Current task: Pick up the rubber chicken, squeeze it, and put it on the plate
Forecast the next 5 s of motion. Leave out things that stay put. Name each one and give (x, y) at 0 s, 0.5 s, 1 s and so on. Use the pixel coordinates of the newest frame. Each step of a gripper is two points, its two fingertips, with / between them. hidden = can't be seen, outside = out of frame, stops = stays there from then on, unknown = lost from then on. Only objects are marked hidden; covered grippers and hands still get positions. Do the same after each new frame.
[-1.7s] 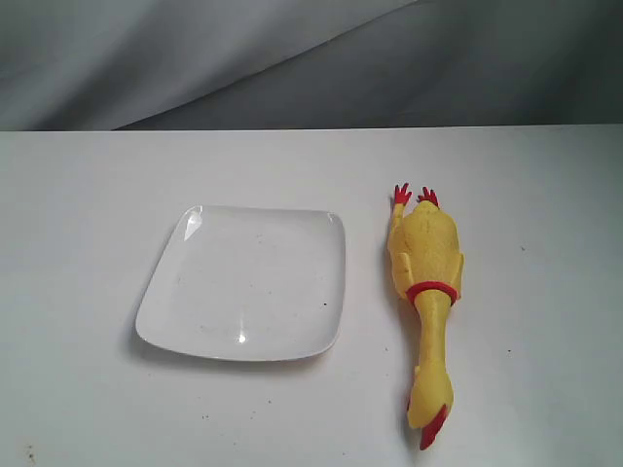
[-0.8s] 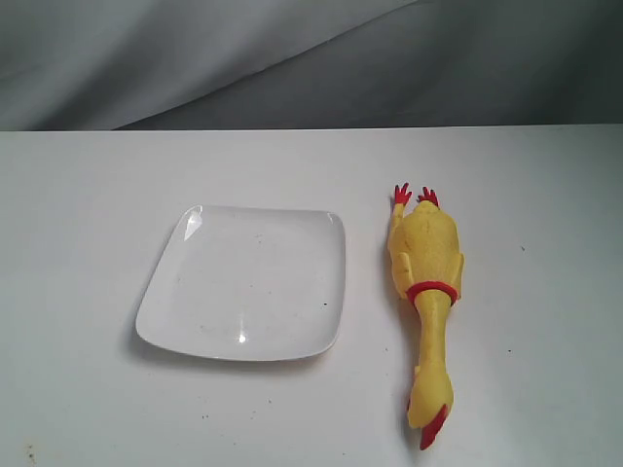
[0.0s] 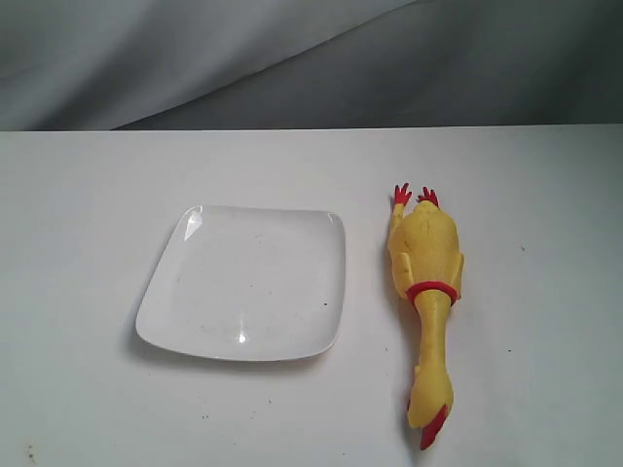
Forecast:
yellow rubber chicken: (426, 297) (426, 297) (426, 297) (423, 296) (419, 262) (403, 213) (358, 222) (334, 212) (297, 214) (262, 213) (253, 200)
robot's left gripper: outside outside outside outside outside outside outside outside outside (1, 361)/outside (16, 317)/outside
robot's right gripper: outside (530, 209)/(530, 209) (426, 278)/(475, 262) (411, 344)/(459, 331) (426, 323)/(437, 320) (460, 232)/(470, 223) (454, 275)/(457, 263) (432, 260)/(436, 249) (418, 261)/(423, 250) (361, 274)/(365, 262) (349, 277)/(354, 267)

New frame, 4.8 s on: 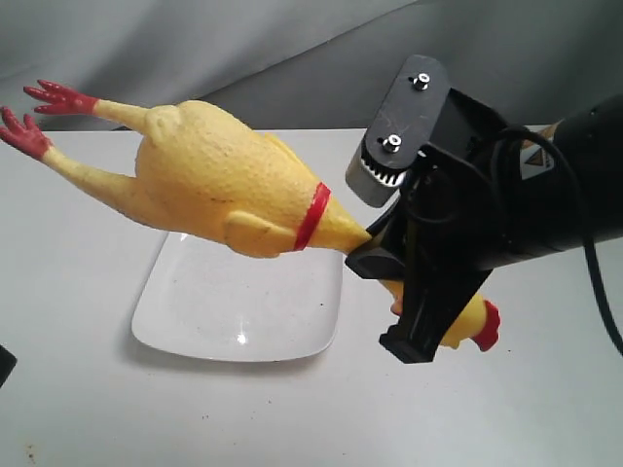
yellow rubber chicken: (253, 200) (254, 199) (254, 197) (255, 196) (256, 196) (260, 201) (265, 207) (269, 215) (278, 231) (281, 223) (279, 220)
robot's left gripper: outside (104, 304)/(99, 247) (170, 247)/(174, 206) (150, 217)/(167, 175) (163, 226)/(185, 194) (241, 239)/(282, 190) (237, 223)/(266, 197) (236, 222)/(266, 201) (216, 226)/(270, 191) (228, 206)/(266, 180) (220, 204)/(260, 182)
robot's right gripper: (355, 266)/(360, 255) (342, 257)/(347, 248) (338, 254)/(343, 245) (332, 261)/(338, 253) (331, 260)/(337, 252) (332, 271)/(338, 263) (328, 283)/(333, 275) (327, 291)/(333, 283) (331, 300)/(336, 292) stops

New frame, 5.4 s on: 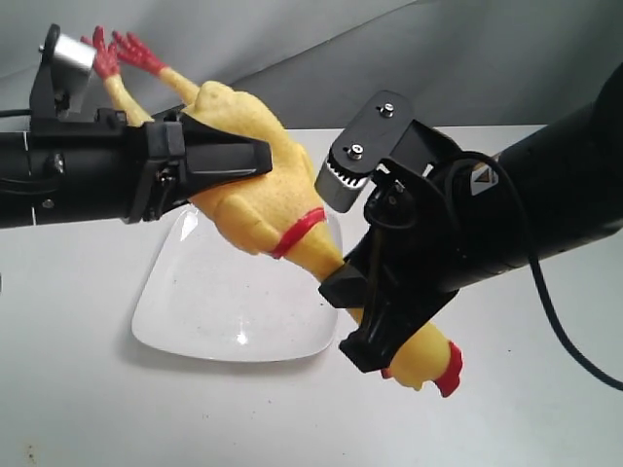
yellow rubber chicken: (276, 207) (285, 197) (288, 184) (298, 144) (298, 151) (298, 155) (297, 155) (293, 156) (292, 165) (290, 158) (291, 167)
robot's left gripper: (241, 180)/(275, 158) (269, 163)/(293, 147) (264, 199)/(290, 186) (276, 234)/(299, 227) (246, 175)/(293, 144) (264, 162)/(284, 147) (264, 160)/(285, 145) (269, 161)/(289, 147) (263, 169)/(304, 139) (270, 162)/(290, 147) (261, 168)/(299, 141)
robot's right gripper: (328, 298)/(333, 291) (329, 311)/(334, 304) (350, 282)/(355, 275) (350, 240)/(355, 235) (353, 247)/(358, 243) (347, 249)/(352, 245) stops

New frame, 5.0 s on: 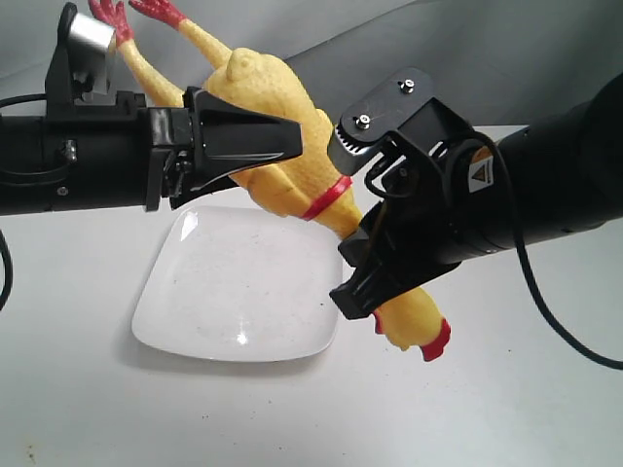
yellow rubber chicken: (291, 167) (288, 161) (296, 145) (304, 130) (301, 141) (282, 193) (263, 245) (259, 256) stops
white square plate: (245, 285) (245, 285) (245, 285) (245, 285) (250, 284) (261, 282) (271, 280) stops
robot's left gripper: (261, 168)/(299, 141) (267, 163)/(289, 148) (262, 170)/(296, 150) (277, 184)/(308, 148) outside outside outside outside stops
robot's right gripper: (348, 253)/(353, 249) (348, 254)/(353, 249) (348, 254)/(353, 249) (353, 254)/(358, 249) (307, 234)/(312, 231) (301, 291)/(305, 288) (292, 223)/(314, 203) (415, 72)/(415, 72) outside outside outside

